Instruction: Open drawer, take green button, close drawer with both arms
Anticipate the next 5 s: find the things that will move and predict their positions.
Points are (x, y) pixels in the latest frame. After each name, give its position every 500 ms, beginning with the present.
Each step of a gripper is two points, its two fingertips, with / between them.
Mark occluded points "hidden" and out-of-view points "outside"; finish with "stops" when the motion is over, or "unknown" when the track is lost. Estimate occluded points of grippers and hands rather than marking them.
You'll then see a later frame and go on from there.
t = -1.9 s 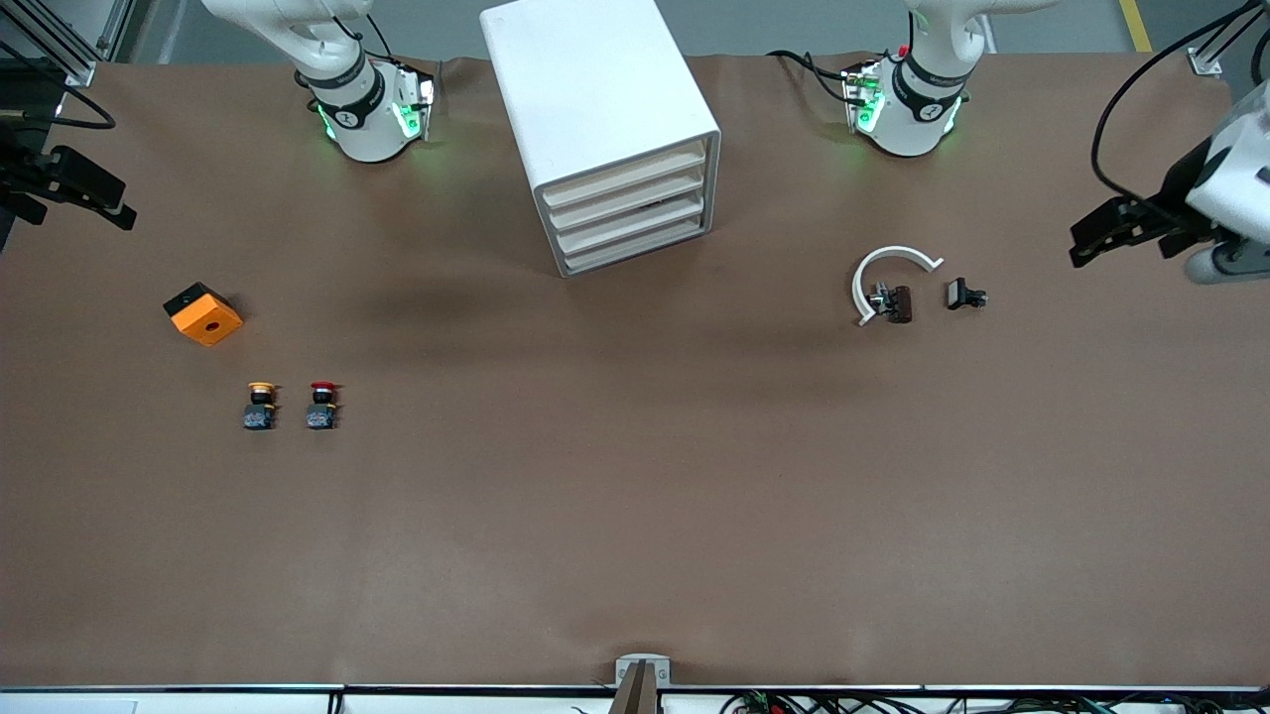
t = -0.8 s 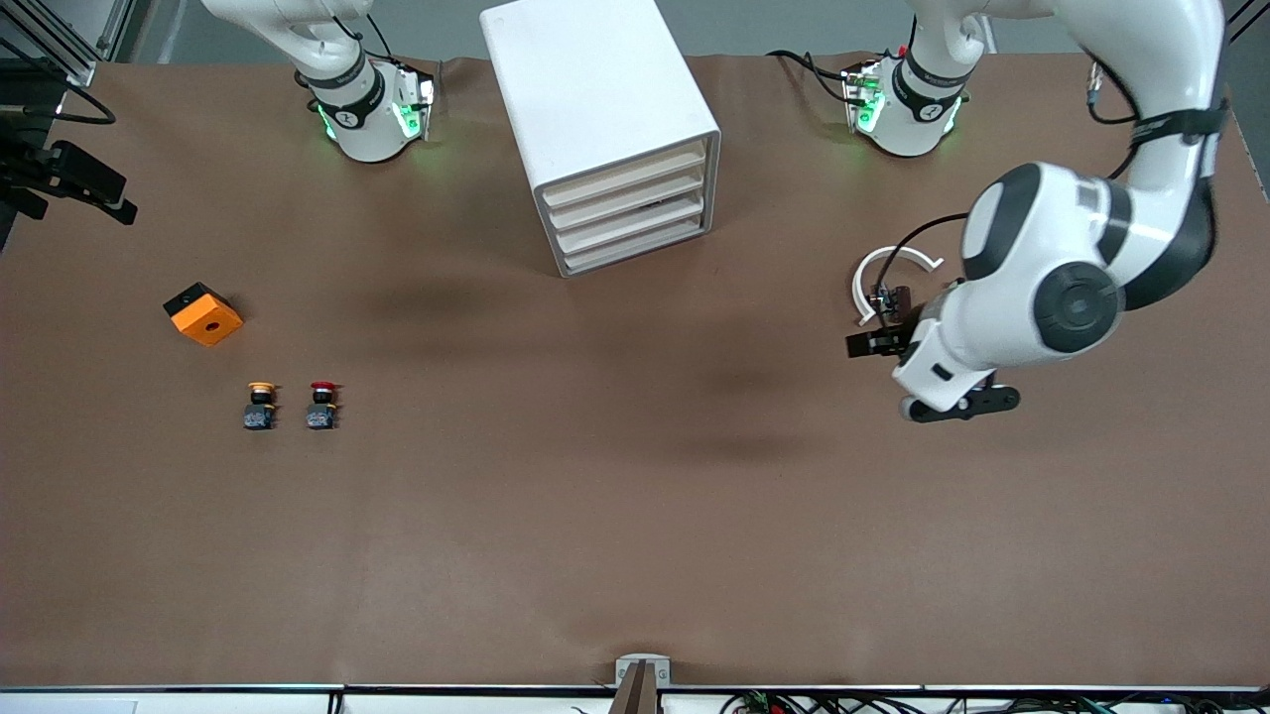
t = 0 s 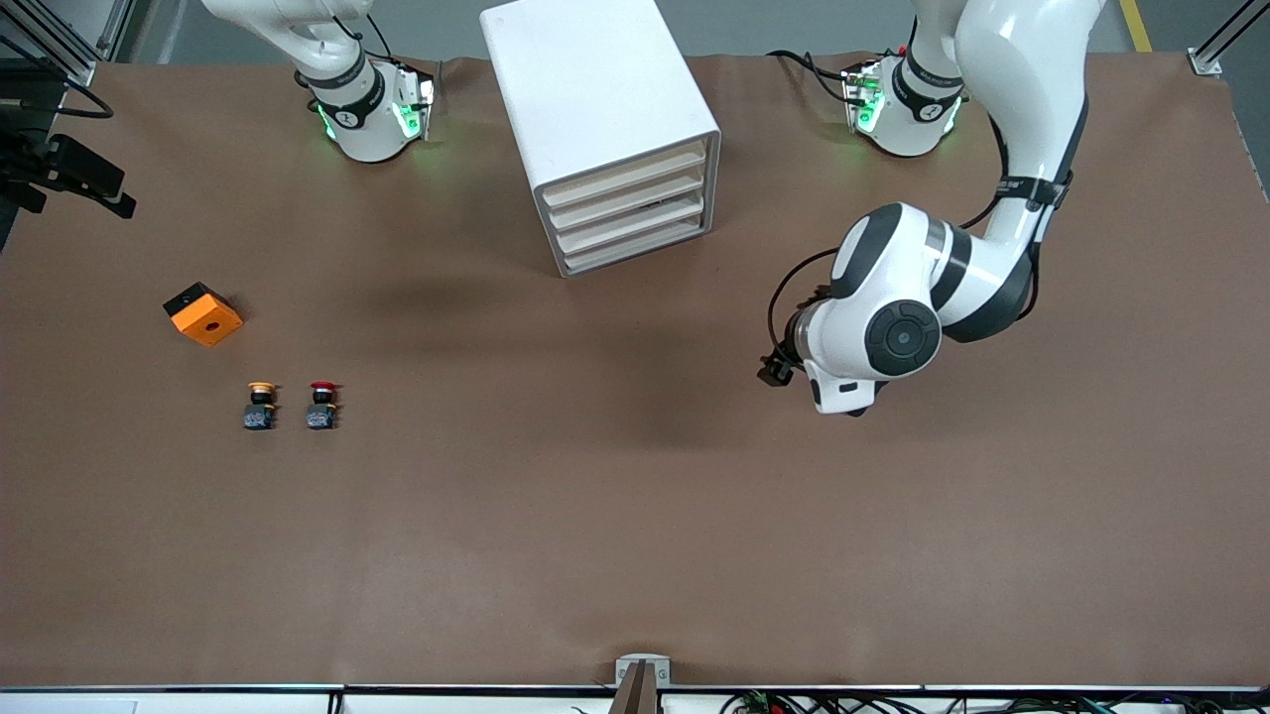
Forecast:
robot's left gripper: (767, 359)/(800, 311) (742, 375)/(749, 319) (718, 370)/(719, 318) (679, 345)/(674, 295) (650, 314)/(640, 267) (644, 277)/(640, 231) (633, 258)/(639, 216) (622, 251)/(625, 220) (617, 236)/(619, 215) (616, 234)/(616, 228) (620, 251)/(619, 245)
robot's right gripper: (47, 206)/(130, 211) (76, 214)/(156, 219) (101, 244)/(177, 248) (114, 258)/(189, 262) (112, 264)/(185, 270) (113, 265)/(185, 271) (110, 264)/(183, 271) (111, 266)/(183, 273) (113, 267)/(185, 275) (116, 266)/(188, 276) (154, 258)/(221, 286)

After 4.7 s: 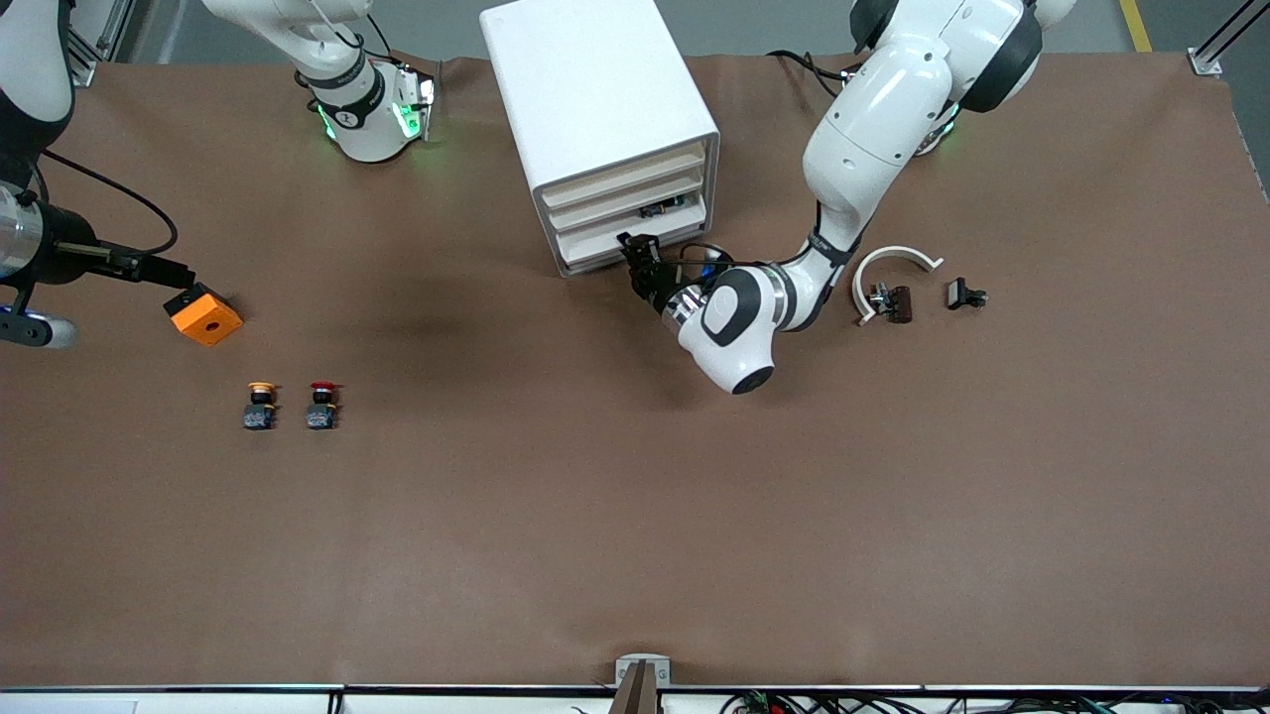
white drawer: (615, 182) (621, 196) (631, 221) (640, 240) (647, 254) stops
green push button: (661, 202) (665, 214) (676, 237) (685, 255) (693, 270) stops
robot's left gripper: (618, 242)/(618, 235) (622, 257)/(621, 252) (634, 282)/(632, 276) (642, 300)/(640, 294) (656, 330)/(652, 316) (688, 371)/(680, 326) (771, 431)/(755, 380) (855, 465)/(849, 406) (896, 465)/(900, 400) (939, 447)/(964, 385) (930, 412)/(973, 360)
robot's right gripper: (119, 263)/(190, 280) (176, 255)/(240, 287) (255, 251)/(310, 295) (347, 249)/(394, 300) (439, 263)/(473, 319) (517, 260)/(543, 316) (593, 257)/(615, 311) (643, 255)/(664, 305) (664, 259)/(685, 306) (670, 262)/(690, 306) (682, 271)/(692, 292)

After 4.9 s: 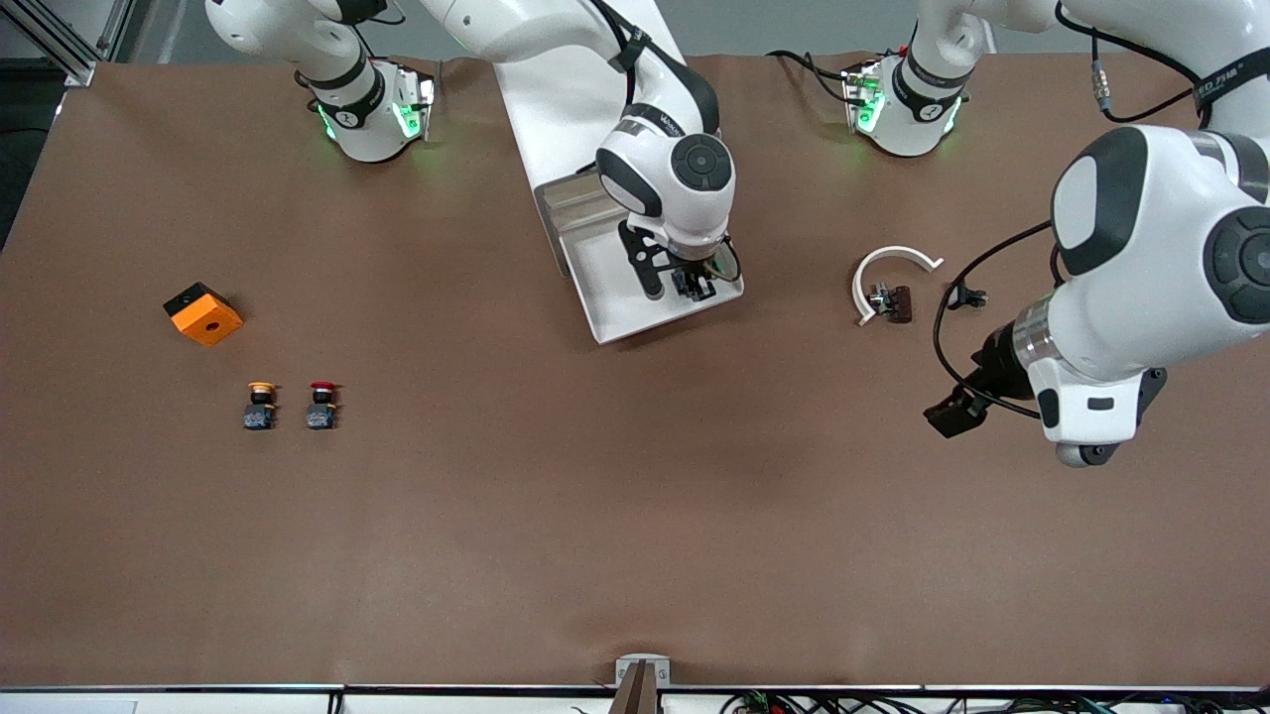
white drawer: (649, 258) (649, 258) (649, 258) (649, 258) (649, 258) (649, 258) (649, 258) (638, 234) (626, 207) (615, 180) (613, 177)
green push button: (695, 274) (695, 274) (696, 279) (666, 306) (580, 329) (493, 346) (414, 356) (393, 363) (378, 369) (363, 376) (375, 385)
robot's left gripper: (933, 417)/(975, 365) (924, 392)/(975, 342) (964, 386)/(1028, 350) (970, 383)/(1038, 354) (873, 385)/(940, 369) (748, 382)/(805, 369) (695, 357)/(747, 343) (657, 321)/(706, 308) (638, 273)/(687, 263) (627, 245)/(674, 236) (628, 252)/(674, 239)
robot's right gripper: (680, 270)/(692, 294) (685, 272)/(694, 291) (685, 277)/(699, 296) (635, 304)/(657, 316) (545, 332)/(571, 339) (468, 359)/(496, 362) (406, 375)/(434, 375) (365, 365)/(390, 364) (359, 380)/(383, 379) (348, 392)/(371, 391) (360, 404)/(382, 404)

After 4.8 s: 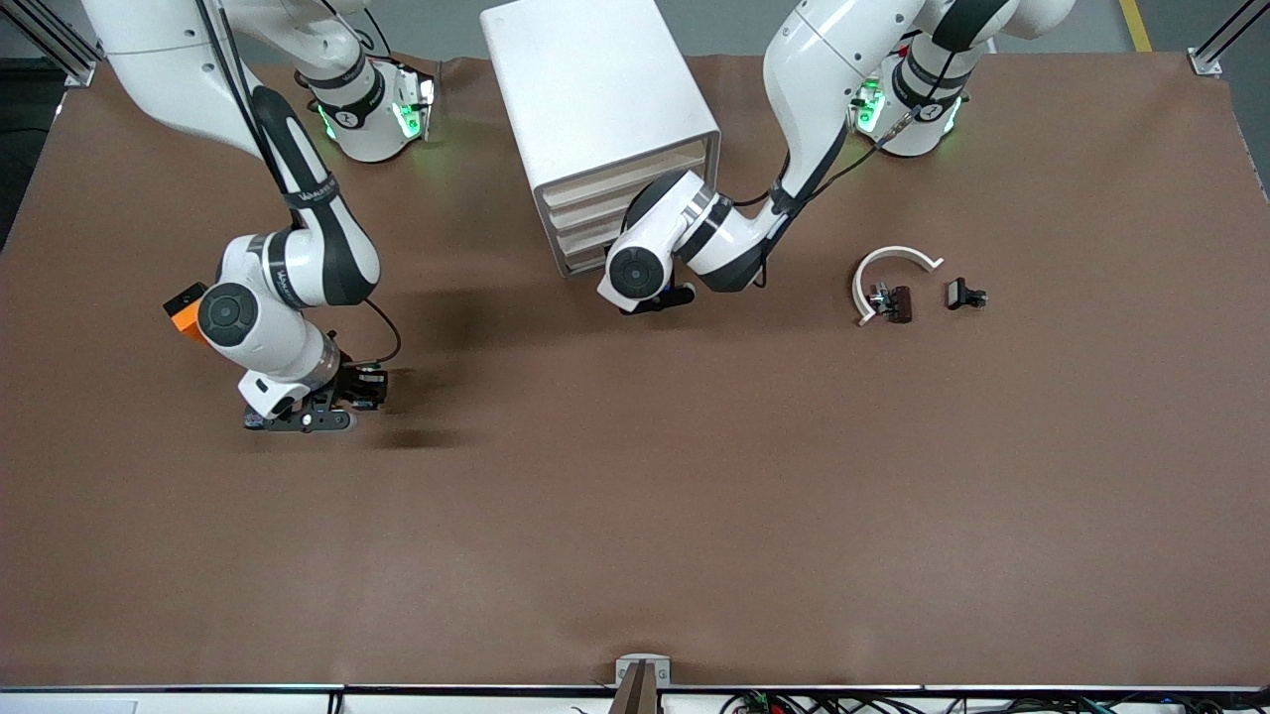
green push button: (367, 383) (386, 388) (394, 391) (395, 395) stops
robot's left gripper: (625, 242)/(672, 231) (650, 298)/(697, 279) (744, 375)/(793, 348) (848, 424)/(902, 397) (937, 430)/(999, 404) (1012, 379)/(1083, 357) (1048, 316)/(1124, 298) (1078, 280)/(1157, 267) (1080, 268)/(1163, 261) (1072, 255)/(1156, 248) (1073, 232)/(1158, 226)
robot's right gripper: (355, 399)/(377, 398) (370, 405)/(392, 405) (386, 405)/(408, 405) (380, 409)/(402, 409) (375, 413)/(396, 413) (372, 413)/(398, 414) (352, 411)/(403, 412) (301, 386)/(358, 386) (200, 354)/(262, 352) (99, 306)/(173, 306) (55, 286)/(137, 287)

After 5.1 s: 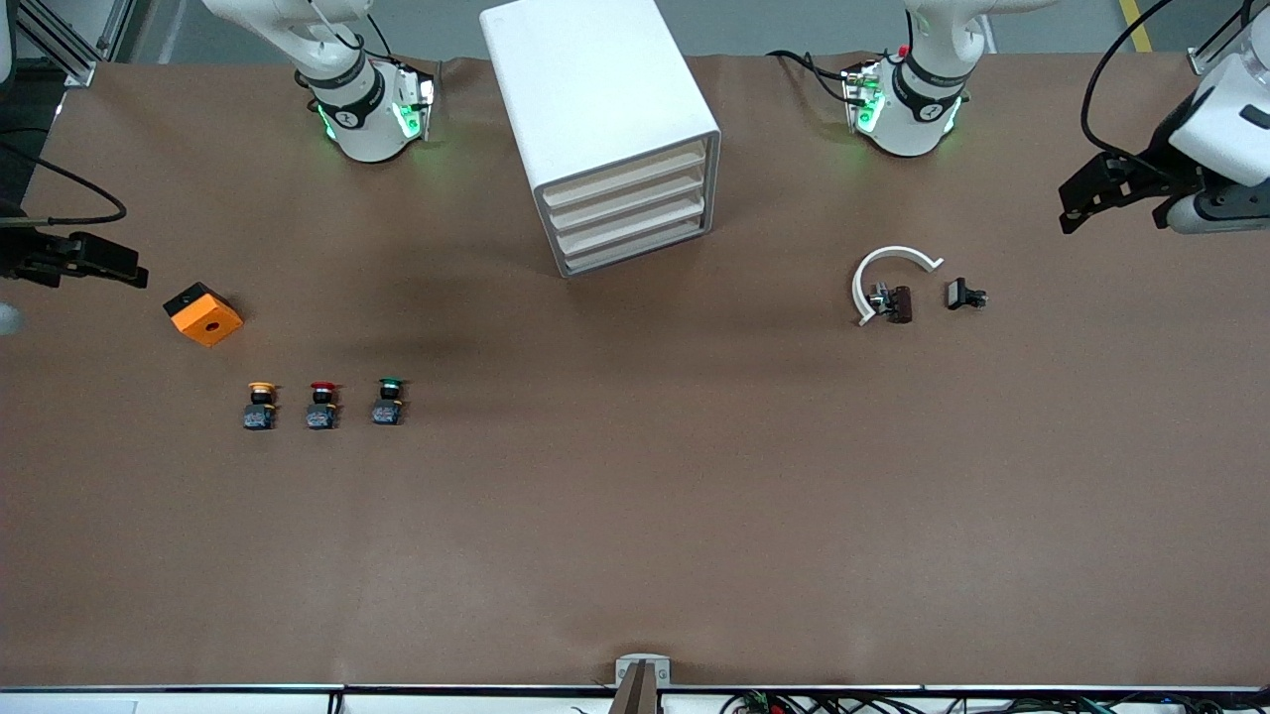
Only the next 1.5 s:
robot's left gripper: (1067, 228)/(1152, 222) (1042, 213)/(1127, 209) (1029, 217)/(1110, 215) (1047, 235)/(1128, 232)
robot's right gripper: (61, 280)/(141, 281) (62, 263)/(143, 263) (50, 235)/(135, 231) (53, 219)/(138, 214)

